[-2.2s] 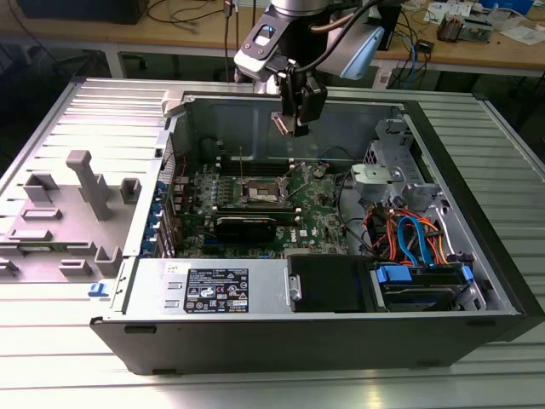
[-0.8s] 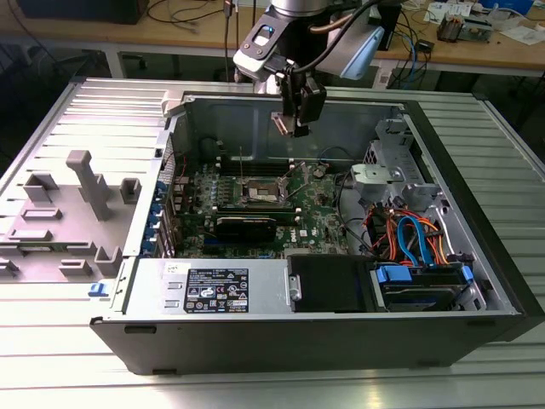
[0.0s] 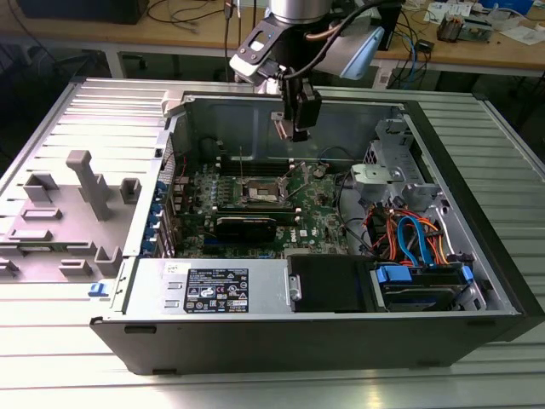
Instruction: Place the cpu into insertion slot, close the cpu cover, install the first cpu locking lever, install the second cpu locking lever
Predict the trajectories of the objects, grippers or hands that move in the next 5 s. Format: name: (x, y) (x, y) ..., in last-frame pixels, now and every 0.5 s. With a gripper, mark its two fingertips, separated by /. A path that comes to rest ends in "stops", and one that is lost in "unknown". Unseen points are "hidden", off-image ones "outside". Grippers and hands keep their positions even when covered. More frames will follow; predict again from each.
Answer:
silver CPU chip: (289, 130) (289, 132) (290, 134) (290, 137) (288, 140) (286, 143) (284, 146) (281, 149) (278, 153) (275, 157) (273, 162)
gripper: (298, 139)/(291, 122) (299, 141)/(292, 124) (299, 142)/(291, 125) (299, 145)/(292, 128) (298, 149)/(292, 132) (297, 152)/(292, 135) (294, 155)/(290, 137) (287, 157)/(284, 140) (284, 160)/(280, 143) (280, 166)/(277, 148) (279, 170)/(277, 153)

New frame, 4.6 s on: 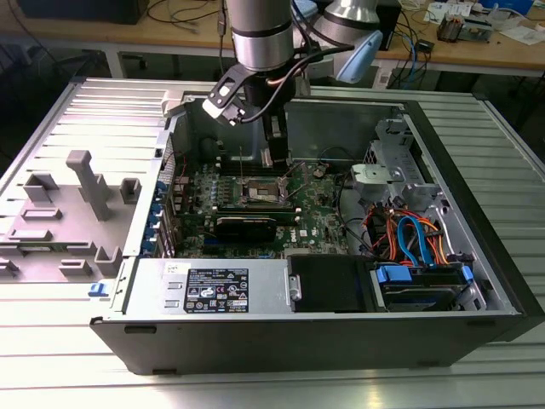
silver CPU chip: (274, 158) (272, 163) (271, 167) (269, 170) (266, 175) (265, 178) (264, 182) (263, 184) (263, 186) stops
gripper: (280, 167)/(277, 149) (279, 171)/(277, 154) (276, 174)/(274, 157) (274, 178)/(273, 161) (270, 182)/(270, 165) (268, 186)/(268, 168) (268, 190)/(267, 172) (268, 192)/(267, 174) (267, 194)/(267, 177) stops

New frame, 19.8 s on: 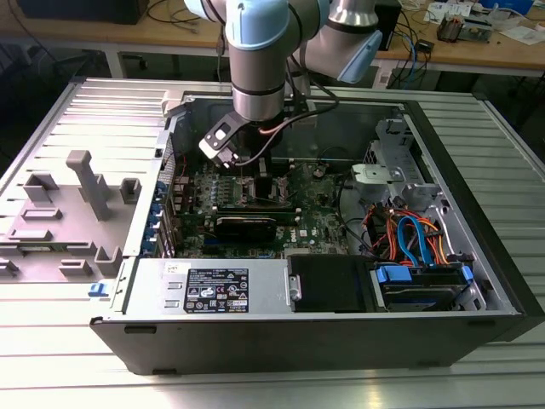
gripper: (262, 199)/(260, 180) (262, 197)/(260, 178) (263, 192)/(261, 178) (263, 188)/(262, 181) (263, 185)/(263, 184) (263, 185)/(263, 184) (263, 184)/(263, 184) (263, 183)/(263, 183) (263, 182)/(263, 182) stops

